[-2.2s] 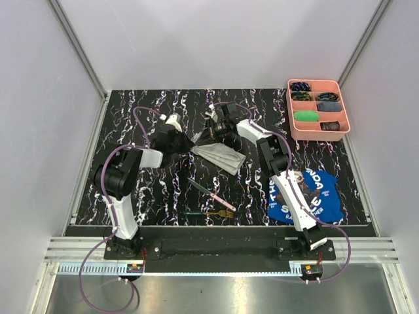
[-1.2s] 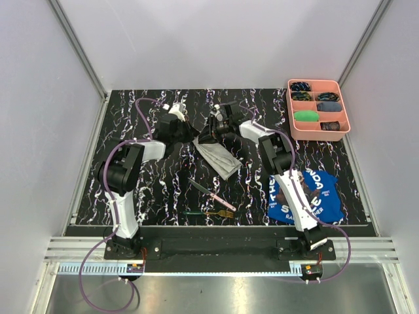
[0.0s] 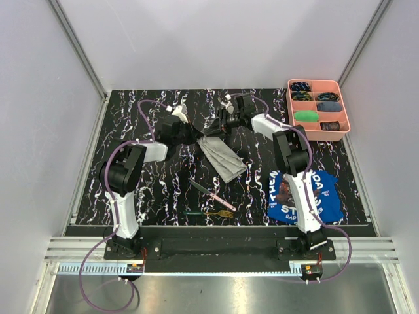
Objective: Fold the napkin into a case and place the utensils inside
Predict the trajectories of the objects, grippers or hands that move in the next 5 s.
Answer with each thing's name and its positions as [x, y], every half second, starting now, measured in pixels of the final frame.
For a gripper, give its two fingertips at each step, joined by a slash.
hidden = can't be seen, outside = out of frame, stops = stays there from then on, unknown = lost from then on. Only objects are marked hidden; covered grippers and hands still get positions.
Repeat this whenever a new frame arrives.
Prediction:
robot's left gripper: [203, 134]/[203, 134] [203, 135]/[203, 135] [204, 135]/[204, 135] [205, 135]/[205, 135] [204, 136]/[204, 136] [204, 136]/[204, 136] [204, 135]/[204, 135] [203, 134]/[203, 134] [202, 135]/[202, 135] [200, 139]/[204, 137] [197, 142]/[200, 140]
robot's right gripper: [205, 134]/[207, 135] [208, 137]/[208, 137] [207, 140]/[207, 140] [203, 139]/[203, 139] [206, 143]/[206, 143] [207, 142]/[207, 142] [204, 141]/[204, 141] [198, 139]/[198, 139] [199, 140]/[200, 142] [205, 138]/[206, 139] [204, 142]/[204, 142]

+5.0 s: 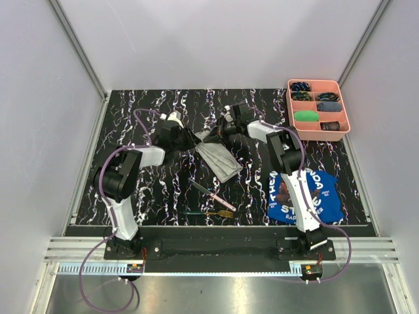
robot's left gripper: [196, 142]/[200, 140] [189, 146]/[190, 145] [191, 146]/[192, 145] [195, 145]/[196, 144] [191, 145]/[193, 143] [193, 145]/[195, 143] [194, 144]/[196, 143] [193, 144]/[196, 143] [197, 134]/[202, 133] [195, 140]/[199, 139] [196, 141]/[196, 141]

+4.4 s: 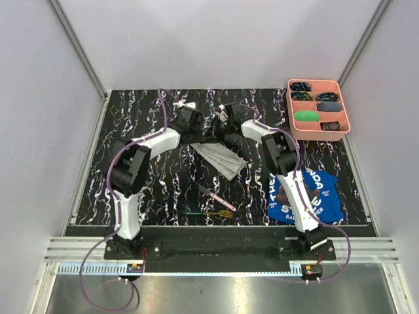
robot's left gripper: [197, 139]/[201, 138] [196, 141]/[197, 141] [198, 141]/[198, 141] [198, 141]/[200, 140] [194, 142]/[198, 142] [191, 143]/[194, 143] [190, 146]/[194, 145] [190, 145]/[195, 144] stops
robot's right gripper: [200, 143]/[200, 143] [200, 143]/[200, 143] [199, 144]/[199, 144] [197, 148]/[197, 148] [197, 149]/[197, 149] stops

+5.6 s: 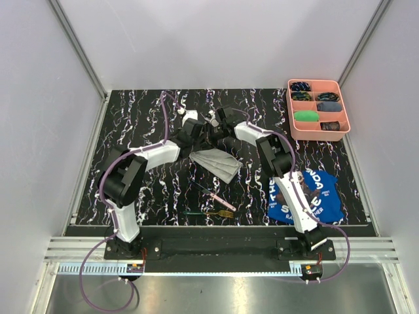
robot's left gripper: [191, 144]/[195, 144] [187, 144]/[191, 143] [184, 148]/[187, 147] [186, 148]/[189, 147] [186, 147]/[190, 146] [186, 147]/[190, 145] [185, 147]/[190, 145] [185, 150]/[189, 149] [184, 149]/[188, 148] [181, 149]/[187, 147] [181, 147]/[184, 146]

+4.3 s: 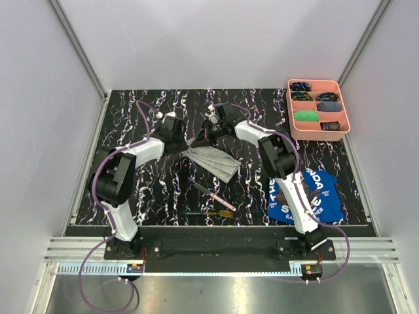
grey cloth napkin: [213, 162] [213, 162] [213, 162] [214, 162] [214, 162] [212, 161] [213, 161] [217, 161] [220, 164] stops
robot's left gripper: [183, 148]/[185, 147] [181, 147]/[184, 146] [181, 148]/[185, 146] [185, 148]/[185, 148] [186, 147]/[186, 147] [189, 143]/[189, 143] [191, 141]/[191, 141] [196, 140]/[196, 140] [195, 145]/[195, 145] stops
robot's right gripper: [192, 147]/[192, 147] [192, 147]/[192, 147] [192, 147]/[192, 147] [191, 147]/[191, 147] [189, 150]/[189, 150] [186, 148]/[186, 148] [189, 148]/[189, 148] [195, 146]/[196, 147] [197, 149]/[198, 149] [199, 145]/[200, 146] [200, 146]/[200, 146]

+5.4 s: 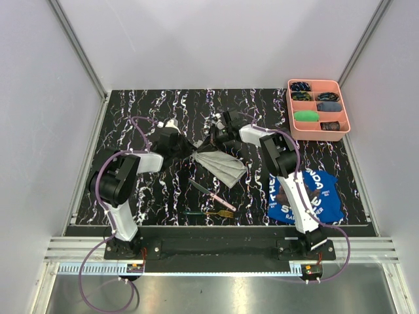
robot's left gripper: [197, 149]/[197, 149] [199, 148]/[199, 148] [200, 147]/[200, 147] [199, 149]/[202, 147] [205, 148]/[209, 146] [219, 173]/[219, 173] [222, 176]/[222, 176] [220, 176]/[220, 176] [211, 174]/[211, 174] [205, 177]/[205, 177] [217, 181]/[217, 181]
robot's right gripper: [198, 152]/[198, 152] [199, 152]/[199, 152] [202, 150]/[202, 150] [214, 140]/[220, 143] [239, 163]/[247, 162] [239, 166]/[243, 165] [234, 173]/[234, 173] [233, 185]/[233, 185] [232, 186]/[234, 186] [231, 176]/[240, 176] [231, 176]/[237, 176]

